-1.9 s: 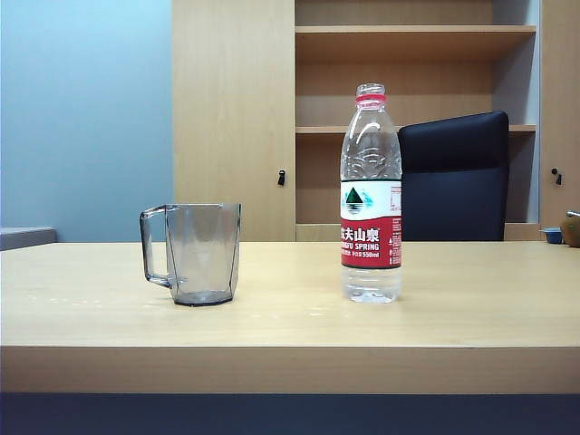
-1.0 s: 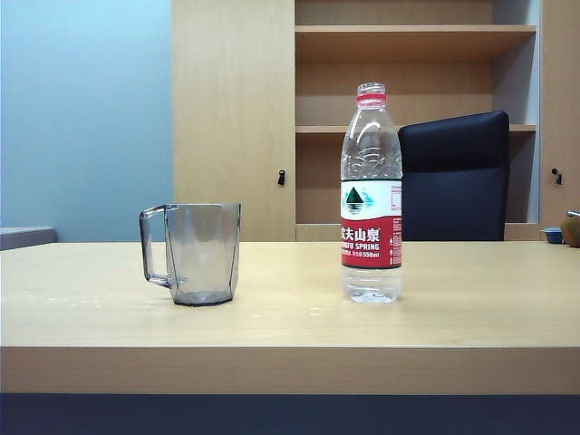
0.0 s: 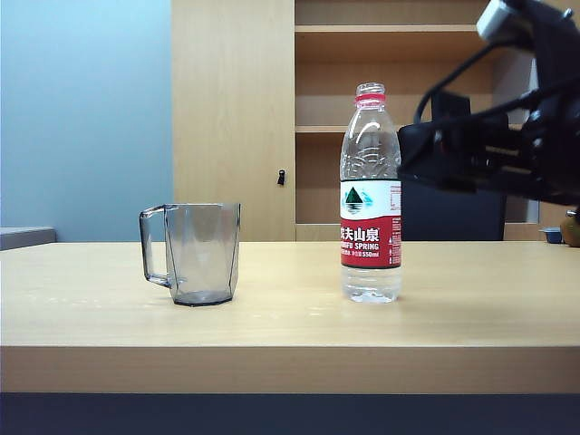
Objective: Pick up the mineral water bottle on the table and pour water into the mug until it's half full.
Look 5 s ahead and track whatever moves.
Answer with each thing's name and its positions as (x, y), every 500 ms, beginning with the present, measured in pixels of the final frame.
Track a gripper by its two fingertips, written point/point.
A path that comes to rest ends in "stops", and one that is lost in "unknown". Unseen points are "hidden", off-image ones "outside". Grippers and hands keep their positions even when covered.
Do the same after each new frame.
clear water bottle with red label: (371, 198) (360, 197) (353, 196) (347, 195) (331, 190) (321, 191) (331, 183) (328, 153) (327, 153) (323, 152) (320, 151)
robot's right gripper: (403, 171)/(483, 182) (340, 228)/(407, 232) (319, 224)/(381, 228) (327, 222)/(368, 220) (332, 225)/(358, 197) (340, 228)/(347, 189) (360, 208)/(358, 167) (354, 175)/(352, 134) (352, 173)/(346, 132) (351, 171)/(343, 130) (351, 169)/(341, 128)

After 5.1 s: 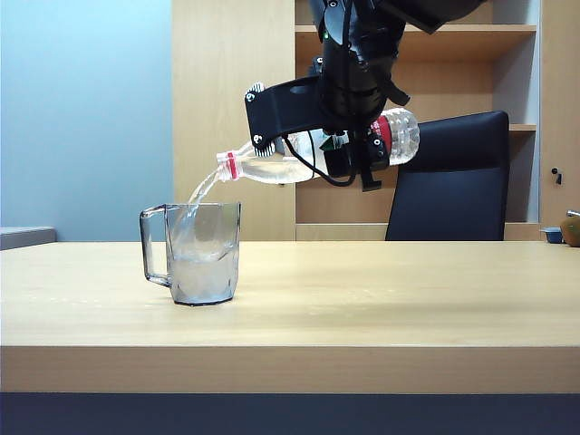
clear water bottle with red label: (321, 151) (324, 168) (352, 171) (368, 197) stops
robot's right gripper: (350, 170)/(342, 129) (330, 195)/(348, 158) (332, 206)/(376, 204) (345, 221)/(391, 225) (338, 199)/(406, 206) (345, 145)/(427, 160) (352, 79)/(353, 80) (338, 49)/(340, 49) (317, 96)/(330, 96) (487, 60)/(497, 61) outside

